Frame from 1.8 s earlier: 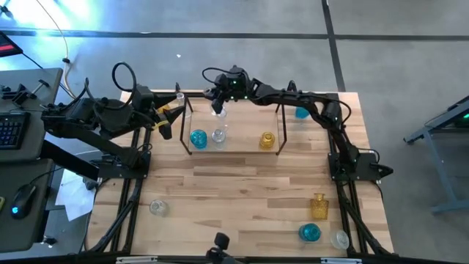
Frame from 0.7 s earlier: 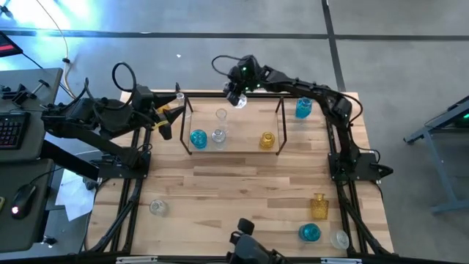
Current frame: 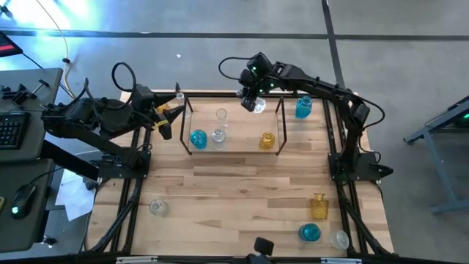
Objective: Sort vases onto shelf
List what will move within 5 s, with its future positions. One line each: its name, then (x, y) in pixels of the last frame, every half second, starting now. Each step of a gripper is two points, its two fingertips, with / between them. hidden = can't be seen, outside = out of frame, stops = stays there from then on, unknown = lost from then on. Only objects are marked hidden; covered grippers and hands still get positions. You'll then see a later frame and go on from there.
clear faceted glass vase: (254, 102) (279, 90) (263, 97) (253, 106) (244, 116) (241, 118) (241, 118) (241, 118) (241, 119) (239, 120) (237, 120)
robot's right gripper: (240, 95)/(241, 92) (261, 80)/(263, 77) (256, 80)/(258, 77) (240, 96)/(242, 94) (233, 103)/(235, 101) (232, 107)/(234, 104) (232, 106)/(234, 103) (232, 106)/(234, 104) (232, 107)/(234, 104) stops

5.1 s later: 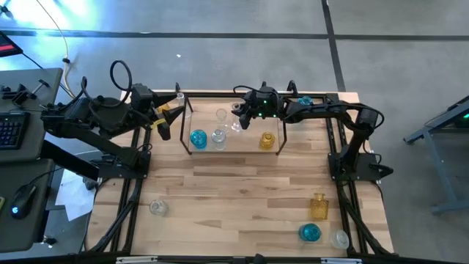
robot's right gripper: (232, 110)/(234, 107) (232, 111)/(234, 108) (233, 111)/(235, 108) (233, 113)/(236, 108) (232, 113)/(235, 108) (233, 111)/(236, 105) (234, 108)/(237, 102) (238, 99)/(242, 94) (247, 103)/(251, 97) (253, 108)/(256, 103) (253, 113)/(254, 112)

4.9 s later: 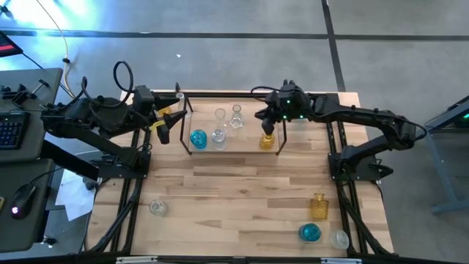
robot's right gripper: (255, 115)/(255, 114) (248, 116)/(248, 116) (245, 115)/(245, 115) (244, 113)/(244, 113) (240, 114)/(240, 114) (240, 109)/(240, 109) (241, 108)/(241, 108) (240, 109)/(240, 109) (238, 107)/(238, 107) (237, 106)/(237, 106) (237, 111)/(237, 111)

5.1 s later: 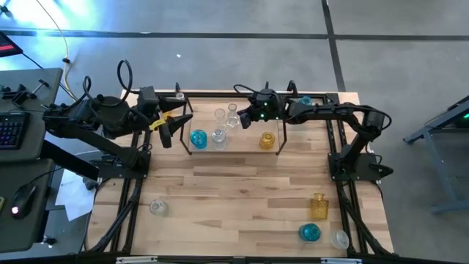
clear faceted glass vase: (232, 117) (232, 117) (230, 117) (228, 116) (227, 116) (227, 116) (226, 116) (226, 116) (224, 115) (219, 114) (220, 114)
robot's right gripper: (237, 112)/(237, 112) (234, 111)/(234, 111) (233, 108)/(233, 108) (232, 106)/(232, 106) (234, 108)/(234, 108) (231, 108)/(231, 108) (230, 106)/(230, 106) (230, 106)/(230, 106) (229, 110)/(229, 110) (225, 108)/(225, 108) (233, 100)/(233, 100)

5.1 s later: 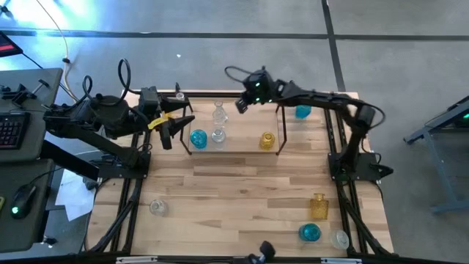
robot's left gripper: (190, 104)/(195, 116) (182, 102)/(187, 115) (139, 84)/(148, 93) (151, 95)/(161, 102) (148, 79)/(159, 85) (155, 83)/(164, 89) (151, 102)/(157, 110) (150, 103)/(154, 112) (157, 107)/(162, 115) (161, 99)/(169, 105) (160, 103)/(167, 110)
robot's right gripper: (237, 95)/(237, 95) (267, 90)/(267, 90) (274, 111)/(274, 111) (274, 111)/(274, 111) (289, 111)/(289, 111) (298, 108)/(298, 108) (298, 105)/(298, 105) (299, 105)/(299, 105) (299, 108)/(299, 108) stops

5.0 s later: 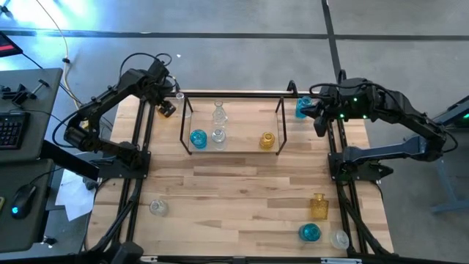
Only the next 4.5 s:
robot's left gripper: (160, 103)/(167, 110) (158, 109)/(164, 116) (159, 104)/(167, 111) (161, 100)/(169, 107) (161, 103)/(169, 110) (162, 105)/(168, 111) (159, 110)/(161, 112) (160, 111)/(160, 111) (158, 113)/(158, 113) (153, 101)/(153, 101)

